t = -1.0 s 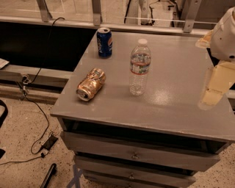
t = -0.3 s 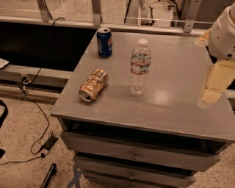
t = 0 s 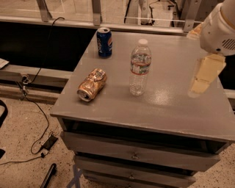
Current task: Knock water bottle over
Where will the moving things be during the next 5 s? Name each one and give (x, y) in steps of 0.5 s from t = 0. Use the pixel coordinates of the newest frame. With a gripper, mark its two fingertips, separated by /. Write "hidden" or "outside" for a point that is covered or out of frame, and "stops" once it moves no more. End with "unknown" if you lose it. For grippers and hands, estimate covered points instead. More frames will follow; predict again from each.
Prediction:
robot gripper: (193, 95)/(188, 36) (179, 79)/(186, 28) (169, 69)/(185, 24) (168, 68)/(185, 22) (166, 71)/(181, 26) (164, 75)/(176, 32) (158, 79)/(169, 34) (148, 81)/(158, 36) (136, 82)/(147, 39) (129, 79)/(139, 45) (126, 72)/(132, 55)

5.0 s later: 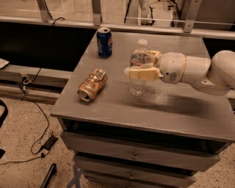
clear plastic water bottle: (140, 68) (145, 63) (145, 61) (144, 61) (139, 68) (137, 77) (144, 79) (143, 79) (139, 72) (137, 69) (135, 65)
robot gripper: (126, 72)/(132, 55) (131, 64)/(137, 50) (133, 64)/(137, 48) (132, 68)/(133, 48) (129, 80)/(127, 59) (130, 91)/(125, 71) (139, 95)/(132, 75) (139, 98)/(131, 73) (148, 107)/(125, 62) (147, 107)/(125, 62) (151, 104)/(131, 57)

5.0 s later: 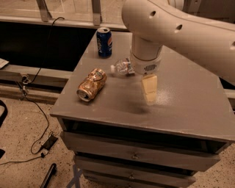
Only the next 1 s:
clear plastic water bottle: (135, 65) (132, 61) (129, 55)
robot gripper: (151, 104)/(131, 57) (161, 102)/(144, 52) (173, 102)/(162, 48)

